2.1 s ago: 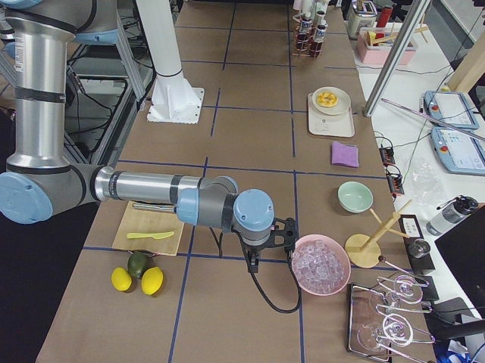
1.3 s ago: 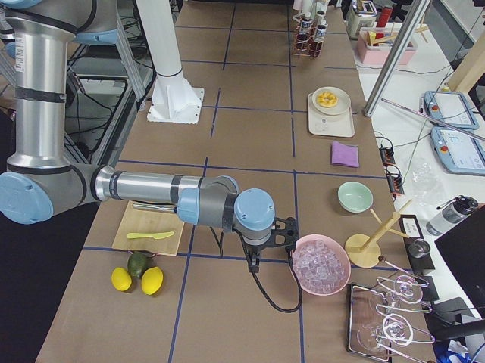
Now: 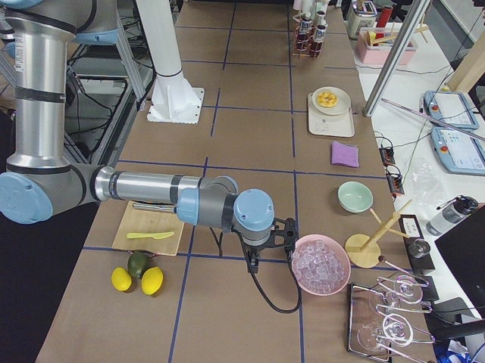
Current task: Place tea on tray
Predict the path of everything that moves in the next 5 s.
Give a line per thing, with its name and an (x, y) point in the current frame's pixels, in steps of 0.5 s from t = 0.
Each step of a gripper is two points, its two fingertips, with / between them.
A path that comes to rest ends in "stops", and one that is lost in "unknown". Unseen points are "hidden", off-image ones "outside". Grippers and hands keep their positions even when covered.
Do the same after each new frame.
robot's left gripper: outside outside outside outside outside outside/(288, 6) outside/(300, 6) (304, 10)/(303, 17) stops
robot's right gripper: (256, 235)/(254, 264) (256, 235)/(254, 264) (257, 233)/(256, 262) (259, 229)/(258, 258) (265, 223)/(265, 251) (266, 221)/(267, 249) stops

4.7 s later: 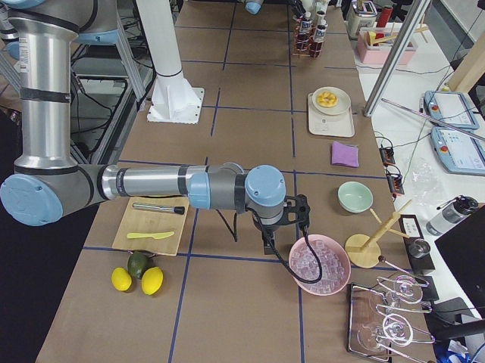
dark tea bottle with white cap: (303, 33) (303, 33) (303, 33) (303, 33) (303, 33) (303, 30) (304, 26) (304, 23) (305, 18) (301, 12) (292, 6)
robot's left gripper: (304, 13)/(304, 20) (306, 12)/(306, 18) (307, 12)/(308, 18) (308, 12)/(309, 18) (309, 12)/(309, 18) (310, 13)/(310, 16) (312, 7)/(312, 9) (312, 4)/(312, 7) outside outside outside

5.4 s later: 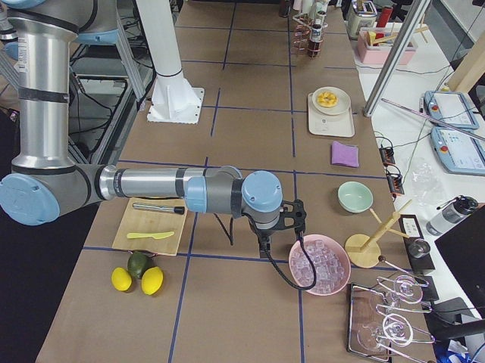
dark tea bottle with white cap: (286, 1) (280, 16) (275, 36) (271, 60) (276, 78) (278, 86) (278, 90) (276, 92) (273, 94) stops
robot's left gripper: outside outside (283, 12)/(284, 15) (277, 37)/(277, 40) (283, 56)/(283, 59) (287, 67)/(288, 71) (285, 69)/(286, 73) (283, 72)/(284, 76) (281, 73)/(282, 77) (279, 67)/(281, 77) (278, 57)/(279, 66)

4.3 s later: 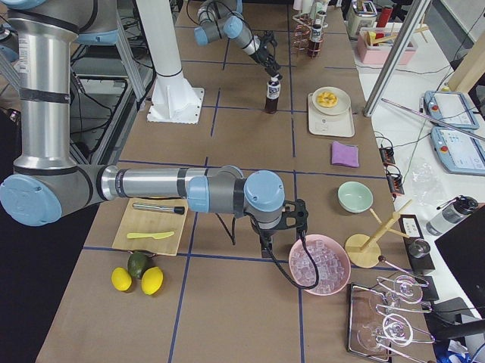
robot's left gripper: (280, 70)/(282, 78) (278, 63)/(280, 73) (279, 50)/(279, 60) (281, 38)/(281, 48) (277, 23)/(276, 33) (273, 6)/(271, 16) outside/(268, 7) outside/(266, 2) stops
robot's right gripper: (266, 222)/(267, 250) (266, 221)/(268, 249) (278, 202)/(282, 229) (296, 150)/(301, 173) (294, 115)/(296, 135) (289, 88)/(288, 106) (275, 69)/(274, 84) (271, 62)/(269, 74) (273, 65)/(272, 76) (276, 71)/(275, 81) (277, 72)/(276, 82)

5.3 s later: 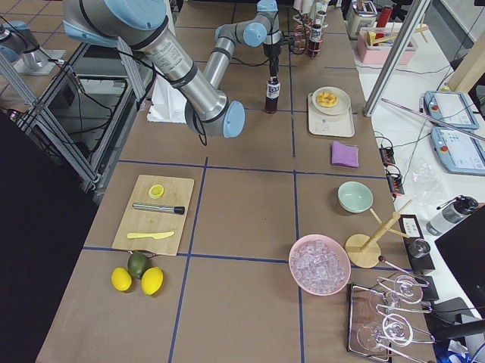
dark tea bottle with white cap: (272, 95) (272, 95) (273, 94) (275, 92) (278, 89) (305, 97) (331, 104) (333, 107) (335, 110) stops
robot's right gripper: (276, 73)/(275, 82) (275, 74)/(274, 83) (275, 76)/(274, 83) (275, 77)/(274, 81) (285, 70)/(285, 74) (314, 71)/(314, 76) (336, 84)/(337, 89) (341, 92)/(341, 96) stops

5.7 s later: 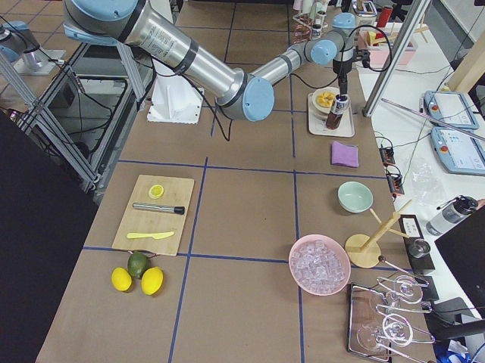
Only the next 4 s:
robot's right gripper: (340, 87)/(342, 99) (334, 79)/(336, 93) (311, 96)/(314, 112) (291, 149)/(298, 169) (267, 198)/(272, 225) (254, 219)/(256, 247) (248, 238)/(250, 267) (250, 242)/(250, 272) (256, 248)/(255, 278)

